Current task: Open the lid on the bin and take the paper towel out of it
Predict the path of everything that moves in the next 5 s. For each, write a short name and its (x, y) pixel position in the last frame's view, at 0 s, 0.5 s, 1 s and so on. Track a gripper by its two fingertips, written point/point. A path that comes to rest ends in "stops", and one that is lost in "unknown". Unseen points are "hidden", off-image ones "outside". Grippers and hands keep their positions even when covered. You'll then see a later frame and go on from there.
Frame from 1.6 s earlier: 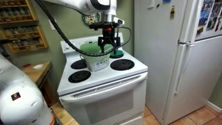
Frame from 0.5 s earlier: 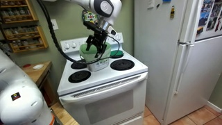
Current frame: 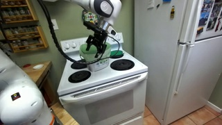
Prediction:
green bin lid: (95, 49) (95, 49) (95, 49) (95, 49) (95, 49) (95, 48) (95, 47) (94, 44) (92, 38) (91, 36) (90, 34)
gripper: (96, 58)/(88, 52) (96, 54)/(90, 46) (99, 54)/(94, 45) (100, 54)/(95, 45) (101, 54)/(98, 45) (102, 53)/(98, 44) (102, 50)/(98, 41) (100, 45)/(96, 36) (97, 37)/(92, 27) (94, 34)/(89, 24) (92, 26)/(87, 16)

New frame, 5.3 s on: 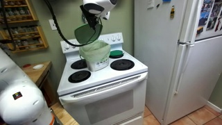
gripper: (91, 25)/(85, 15) (90, 24)/(84, 13) (91, 25)/(85, 16) (93, 28)/(86, 19) (98, 29)/(90, 22) (93, 32)/(84, 25) (94, 38)/(83, 34) (93, 39)/(83, 35) (97, 41)/(87, 39) (100, 46)/(91, 46) (100, 49)/(92, 50)

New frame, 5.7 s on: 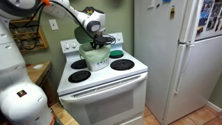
white paper towel: hidden hidden hidden (99, 45) (109, 49) (114, 58) (112, 62) (110, 66) (110, 68) stops
gripper: (99, 50)/(95, 51) (98, 51)/(98, 51) (99, 46)/(99, 46) (104, 37)/(104, 37) (114, 38)/(114, 38) (111, 48)/(111, 48) (110, 52)/(110, 52) (110, 51)/(107, 51) (110, 45)/(102, 46) (102, 33)/(90, 32) (98, 23)/(86, 20)

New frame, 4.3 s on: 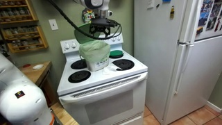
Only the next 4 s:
green bin lid: (88, 33) (88, 33) (88, 33) (88, 33) (90, 37) (94, 43) (95, 46) stops
gripper: (105, 40)/(94, 39) (100, 27)/(88, 24) (97, 24)/(86, 18) (94, 29)/(86, 22) (98, 32)/(90, 27) (101, 34)/(94, 30) (102, 35)/(92, 31) (108, 32)/(96, 31) (108, 33)/(96, 33)

